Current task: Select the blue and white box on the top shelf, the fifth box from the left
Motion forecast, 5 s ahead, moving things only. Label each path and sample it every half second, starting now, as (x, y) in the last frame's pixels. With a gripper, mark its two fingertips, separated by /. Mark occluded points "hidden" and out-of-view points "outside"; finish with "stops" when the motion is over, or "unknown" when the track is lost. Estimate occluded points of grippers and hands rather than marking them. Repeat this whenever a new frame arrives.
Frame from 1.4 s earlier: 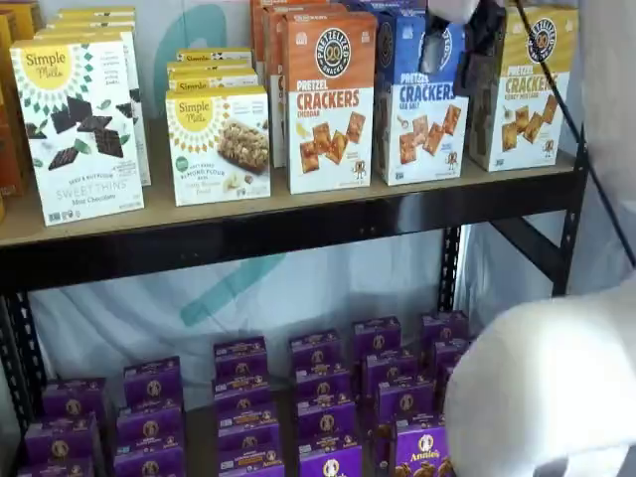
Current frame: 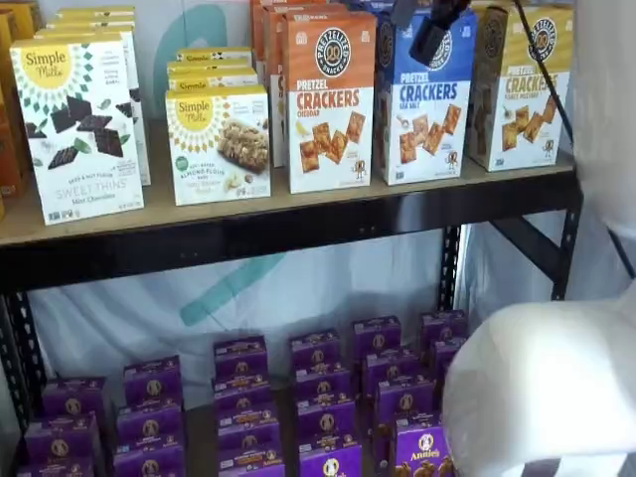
robot gripper: (399, 26)/(419, 62) (400, 13)/(420, 42) (401, 0)/(420, 22) (399, 0)/(416, 26) (399, 4)/(416, 32) (402, 12)/(418, 40) (409, 22)/(425, 47) (412, 31)/(428, 54) (415, 40)/(430, 61) (418, 50)/(429, 63) (419, 52)/(429, 63)

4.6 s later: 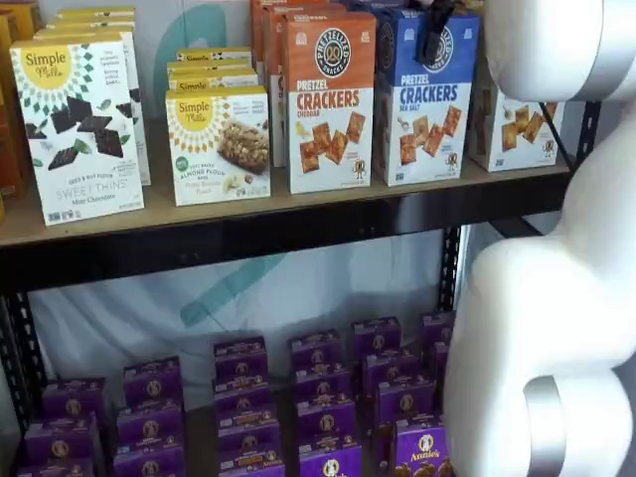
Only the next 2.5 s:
blue and white pretzel crackers box: (424, 96) (426, 97) (434, 98) (451, 107) (468, 122) (475, 131)
robot gripper: (418, 52)/(428, 64) (419, 52)/(429, 63) (426, 50)/(436, 62) (441, 56)/(453, 68) (459, 67)/(471, 80) (467, 76)/(480, 89)

